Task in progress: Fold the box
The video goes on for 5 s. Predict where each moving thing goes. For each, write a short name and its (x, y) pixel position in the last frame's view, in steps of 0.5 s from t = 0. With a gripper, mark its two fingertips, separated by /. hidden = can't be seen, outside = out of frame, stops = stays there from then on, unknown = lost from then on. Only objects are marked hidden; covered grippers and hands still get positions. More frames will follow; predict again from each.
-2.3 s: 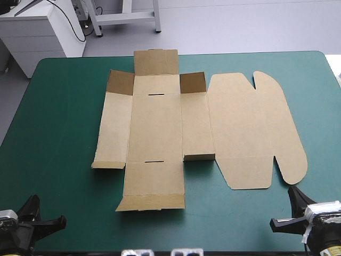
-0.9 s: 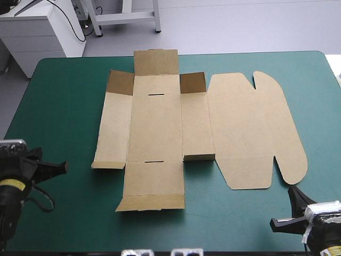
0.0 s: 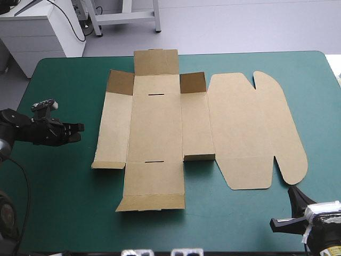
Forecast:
brown cardboard box: (197, 132) (197, 132) (197, 132) (190, 126) (183, 120) (172, 135) (161, 161) (173, 163) (187, 165) (189, 167) (189, 172)
left gripper: (84, 127)/(80, 138) (89, 124)/(94, 138) (111, 133)/(94, 143) (109, 122)/(99, 133) (108, 110)/(103, 123) (110, 95)/(110, 109) (116, 80)/(122, 93) (134, 78)/(140, 90) (152, 80)/(154, 89) (160, 88)/(160, 96) (156, 99)/(156, 105)

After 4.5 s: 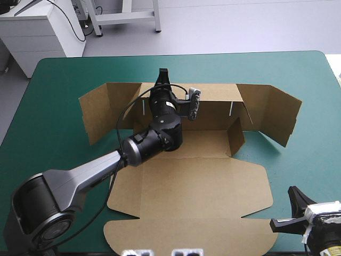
brown cardboard box: (189, 166) (189, 172) (189, 172) (191, 172) (191, 172) (189, 173) (187, 173) stops
left gripper: (160, 87)/(161, 95) (156, 99)/(156, 105) stops
right gripper: (272, 225)/(292, 188) (272, 224)/(292, 187) (274, 206)/(293, 175) (267, 130)/(287, 114) (254, 92)/(275, 88) (248, 111)/(263, 106) (246, 133)/(252, 122) (244, 156)/(241, 138) (238, 156)/(234, 138) (233, 154)/(229, 136) (227, 153)/(223, 135)

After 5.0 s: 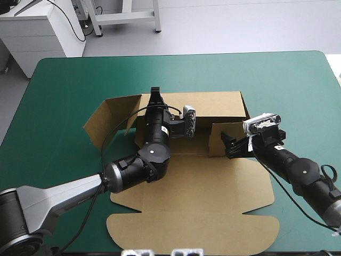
brown cardboard box: (185, 173) (188, 172) (190, 170) (192, 169) (193, 168) (193, 166) (192, 165) (192, 164) stops
left gripper: (156, 100)/(156, 106) (156, 100)/(156, 106) (159, 99)/(157, 107) (164, 98)/(160, 109) (169, 97)/(163, 111) (162, 99)/(163, 126) (147, 103)/(160, 152) (131, 107)/(157, 177) (103, 102)/(120, 156) (73, 97)/(81, 130) (51, 93)/(53, 112)
right gripper: (226, 153)/(222, 135) (226, 153)/(223, 137) (226, 150)/(228, 135) (227, 144)/(235, 130) (228, 138)/(242, 124) (227, 133)/(243, 121) (225, 130)/(239, 119) (223, 127)/(236, 117) (223, 125)/(235, 117) (224, 124)/(235, 116) (226, 121)/(236, 114)

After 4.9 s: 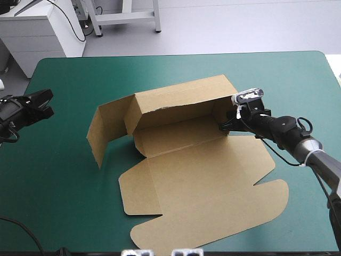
brown cardboard box: (191, 163) (196, 159) (202, 158) (210, 162) (212, 159) (211, 149) (209, 148) (209, 149) (209, 149) (209, 149) (208, 151)
left gripper: (51, 93)/(53, 112) (51, 93)/(53, 112) (51, 93)/(53, 112) (52, 94)/(53, 112) (52, 95)/(53, 113) (52, 97)/(53, 114) (53, 99)/(53, 111) (54, 99)/(53, 112) (56, 101)/(54, 113) stops
right gripper: (224, 124)/(234, 116) (231, 115)/(241, 110) (239, 109)/(248, 108) (247, 111)/(255, 111) (248, 108)/(256, 108) (241, 98)/(251, 97) (233, 95)/(252, 93) (233, 85)/(256, 83) (235, 103)/(258, 102) (234, 112)/(254, 110) (238, 110)/(247, 108)

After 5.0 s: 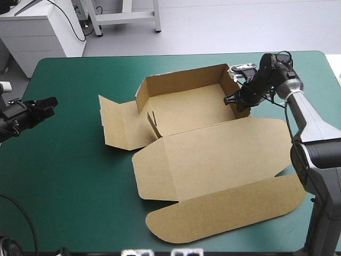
brown cardboard box: (208, 151) (202, 136) (194, 133) (191, 131) (218, 135) (223, 134) (226, 135) (218, 134) (209, 134) (212, 122) (212, 117)
left gripper: (57, 101)/(54, 113) (61, 103)/(59, 108) (72, 107)/(71, 112) (89, 109)/(89, 114) (133, 97)/(132, 101) (150, 87)/(149, 91) (155, 84)/(154, 88) (152, 89)/(148, 93) (148, 94)/(141, 97) (147, 94)/(139, 97) (146, 91)/(137, 95)
right gripper: (238, 110)/(247, 107) (243, 89)/(252, 88) (241, 87)/(251, 85) (240, 85)/(250, 84) (246, 88)/(256, 86) (248, 87)/(258, 86) (251, 88)/(261, 86) (239, 87)/(249, 85) (226, 86)/(236, 83) (228, 76)/(239, 73) (230, 74)/(240, 71)

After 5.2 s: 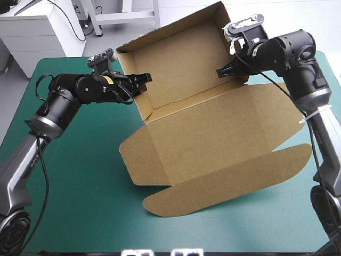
brown cardboard box: (212, 116) (201, 127) (196, 139) (197, 151) (198, 163) (197, 164) (195, 163) stops
left gripper: (146, 89)/(136, 93) (143, 91)/(133, 94) (144, 97)/(135, 99) (149, 106)/(140, 107) (154, 114)/(146, 115) (156, 115)/(146, 116) (156, 115)/(139, 115) (156, 101)/(134, 100) (155, 72)/(134, 73) (134, 101)/(115, 95) (104, 157)/(87, 140)
right gripper: (230, 73)/(240, 70) (228, 83)/(237, 81) (228, 95)/(237, 94) (231, 109)/(239, 108) (233, 123)/(241, 121) (231, 125)/(242, 123) (223, 124)/(245, 123) (220, 114)/(248, 113) (221, 96)/(249, 94) (220, 99)/(249, 97) (219, 112)/(247, 110)

